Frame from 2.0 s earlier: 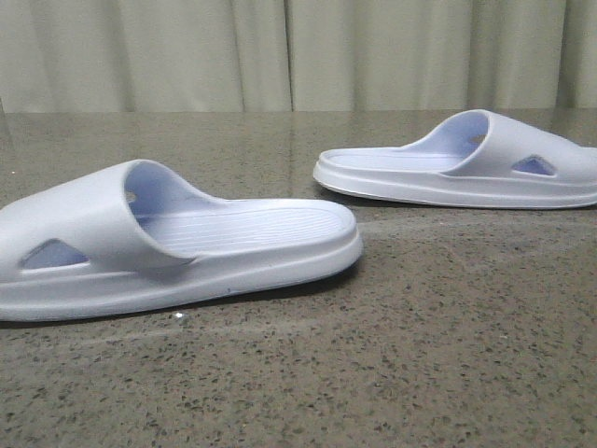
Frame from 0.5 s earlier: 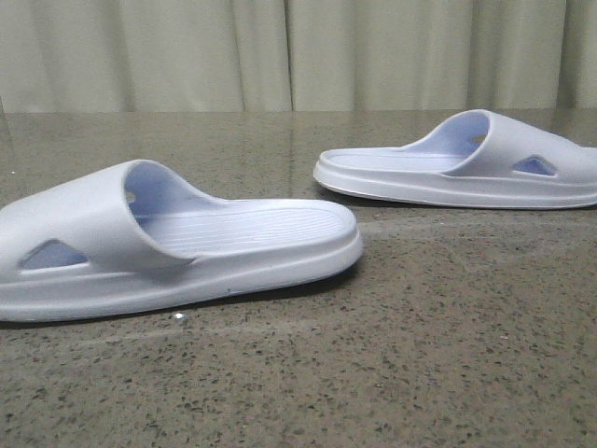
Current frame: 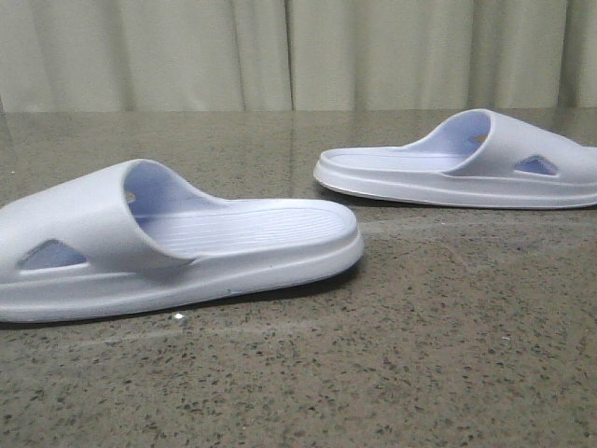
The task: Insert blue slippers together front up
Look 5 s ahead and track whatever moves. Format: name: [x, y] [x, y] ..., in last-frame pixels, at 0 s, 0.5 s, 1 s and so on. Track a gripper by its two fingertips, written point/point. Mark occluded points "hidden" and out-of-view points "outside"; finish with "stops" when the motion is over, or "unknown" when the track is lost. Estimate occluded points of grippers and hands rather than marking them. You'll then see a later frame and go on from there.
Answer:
light blue slipper: [163, 246] [163, 246] [163, 246] [163, 246] [163, 246] [163, 246] [163, 246] [164, 242] [167, 234] [173, 147] [190, 35]

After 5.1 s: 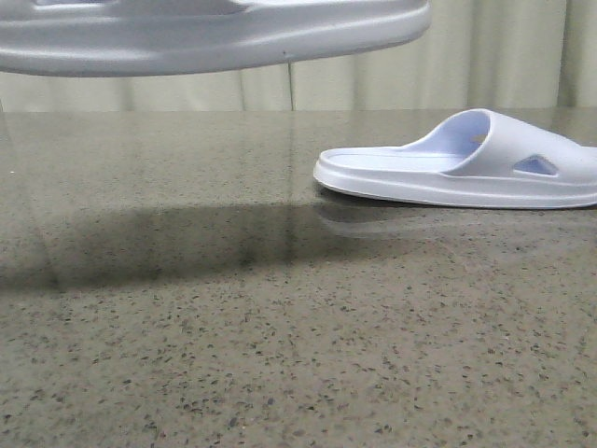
light blue slipper: [194, 17] [194, 16] [193, 18] [192, 21] [191, 25] [191, 30] [191, 29] [191, 21] [207, 7] [216, 40] [212, 43]
light blue slipper: [468, 168] [468, 168] [468, 168] [467, 168] [465, 162] [467, 124] [476, 7] hidden hidden [382, 1] [415, 6]

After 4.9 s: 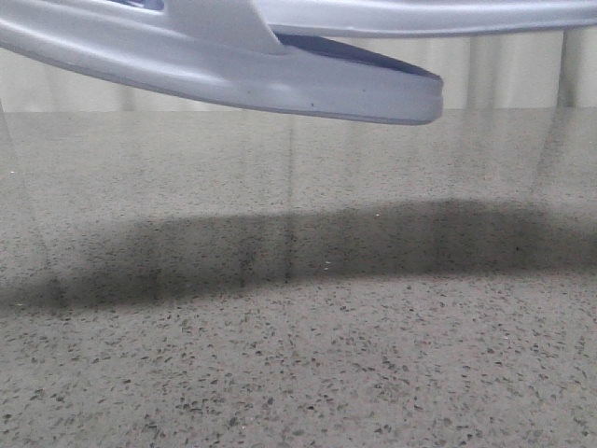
light blue slipper: [213, 45] [211, 35] [192, 55] [188, 47] [222, 35] [198, 73] [208, 140] [215, 195] [221, 215] stops
light blue slipper: [415, 5] [415, 11] [382, 19] [368, 6] [420, 2] [392, 45] [397, 109] [399, 161] [384, 175] [378, 168] [377, 168]
left gripper: outside outside outside outside outside outside outside [63, 142]/[39, 181] [69, 87]/[34, 192] [43, 50]/[2, 168] outside

